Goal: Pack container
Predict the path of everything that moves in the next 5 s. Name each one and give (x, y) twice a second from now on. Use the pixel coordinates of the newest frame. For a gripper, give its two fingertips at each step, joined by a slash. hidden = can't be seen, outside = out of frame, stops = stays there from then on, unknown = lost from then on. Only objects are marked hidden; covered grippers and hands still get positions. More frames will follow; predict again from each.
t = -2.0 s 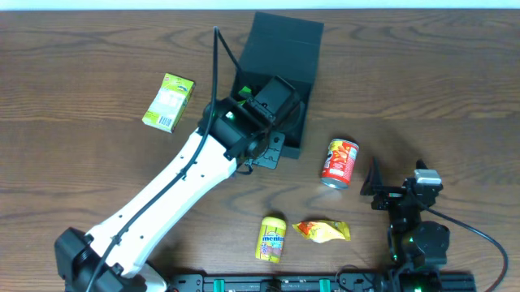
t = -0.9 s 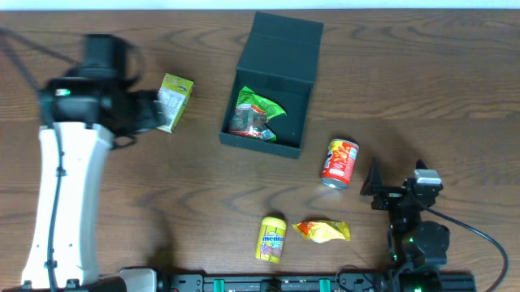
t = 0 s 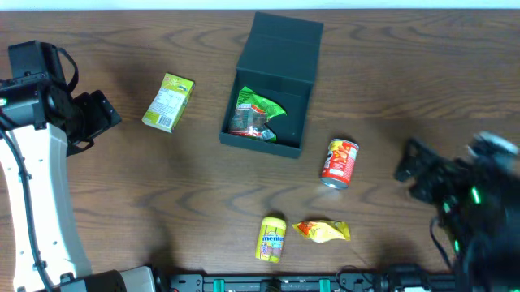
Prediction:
red chips can: (340, 163) (340, 163) (340, 163) (339, 163) (338, 164) (333, 156) (324, 137) (314, 117) (299, 115) (292, 122) (290, 125)
robot's right gripper: (412, 139)/(456, 159) (335, 161)/(371, 181) (328, 152)/(364, 170) (327, 149)/(362, 164) (327, 160)/(352, 170) (325, 159)/(348, 168) (329, 140)/(354, 150) (303, 108)/(330, 116) (283, 111)/(310, 118) (276, 111)/(301, 119) (276, 113)/(302, 121)

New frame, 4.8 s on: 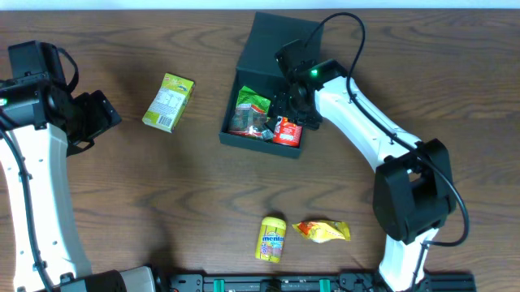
robot's right gripper: (275, 113)/(303, 121) (280, 114)/(297, 120) (282, 117)/(290, 120) (287, 109)/(287, 109) (294, 108)/(294, 108) (298, 118)/(298, 118) (293, 165)/(293, 165) (279, 213)/(279, 213) (257, 243)/(294, 253) (252, 238)/(291, 249) (255, 238)/(285, 245)

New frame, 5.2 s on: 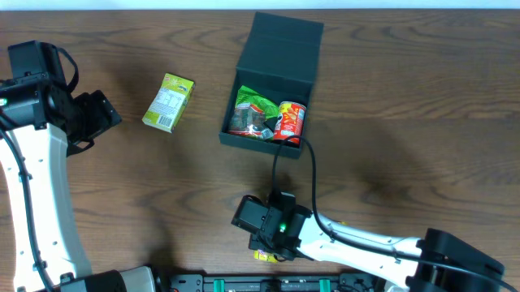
yellow Mentos bottle: (270, 239) (276, 212) (286, 125) (286, 93) (285, 88) (287, 93) (288, 97) stops
robot's right gripper: (258, 239)/(279, 243) (264, 217)/(286, 218) (267, 133)/(290, 126) (276, 86)/(294, 73) (283, 88)/(296, 70) (287, 97)/(296, 78) (289, 104)/(300, 68) (277, 84)/(303, 51) (257, 130)/(300, 112) (281, 196)/(314, 164) (295, 258)/(317, 221)

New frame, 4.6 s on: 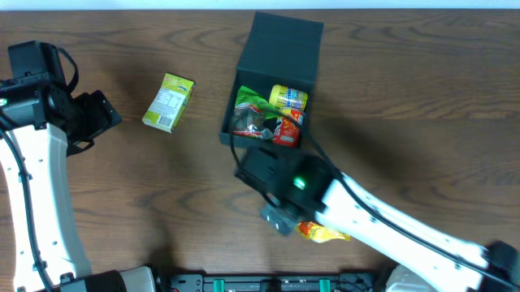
yellow-orange snack packet: (323, 231) (323, 231) (323, 231) (323, 231) (321, 230) (315, 226) (310, 222) (309, 223) (308, 224) (300, 216) (290, 174)
robot's right gripper: (281, 212)/(312, 177) (296, 257)/(318, 222) (306, 248)/(339, 223) (315, 248)/(356, 238) (326, 251)/(368, 249) (309, 243)/(350, 246) (291, 218)/(329, 222) (301, 212)/(326, 214) (306, 215)/(316, 216) (302, 209)/(308, 210) (277, 174)/(285, 173)

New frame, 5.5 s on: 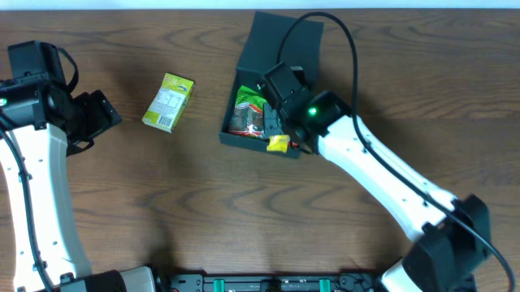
yellow-orange snack packet: (280, 124) (266, 114) (265, 113) (267, 116) stops
robot's left gripper: (66, 143)/(108, 119) (66, 143)/(108, 119) (66, 143)/(108, 119) (66, 143)/(108, 119) (66, 143)/(108, 119) (66, 143)/(108, 119) (65, 140)/(106, 115) (65, 129)/(105, 104) (66, 126)/(105, 99) (86, 115)/(130, 102) (135, 101)/(172, 108)
robot's right gripper: (278, 116)/(286, 116) (272, 111)/(281, 110) (261, 104)/(264, 104) (269, 122)/(269, 122) (268, 116)/(268, 116) (265, 101)/(265, 101) (311, 128)/(365, 109) (335, 159)/(385, 139) (404, 138)/(457, 150) (417, 141)/(469, 159) (417, 142)/(468, 160)

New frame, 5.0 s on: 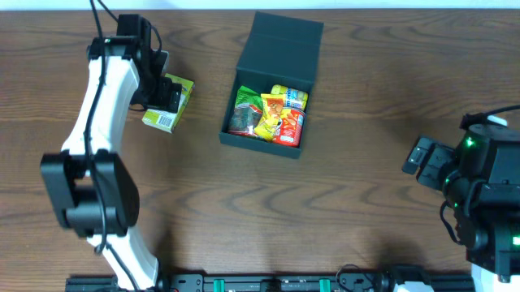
lime green carton: (168, 102) (168, 102) (171, 104) (171, 102) (185, 91) (208, 90) (233, 99) (252, 107) (250, 111) stops
robot's left gripper: (135, 101)/(172, 108) (147, 100)/(179, 109) (157, 108)/(188, 117) (161, 104)/(183, 108) (175, 103)/(193, 106) (193, 73)/(215, 76) (242, 88)/(265, 96) (241, 107)/(260, 114) (235, 112)/(257, 118) (229, 108)/(256, 116) (242, 92)/(243, 92)

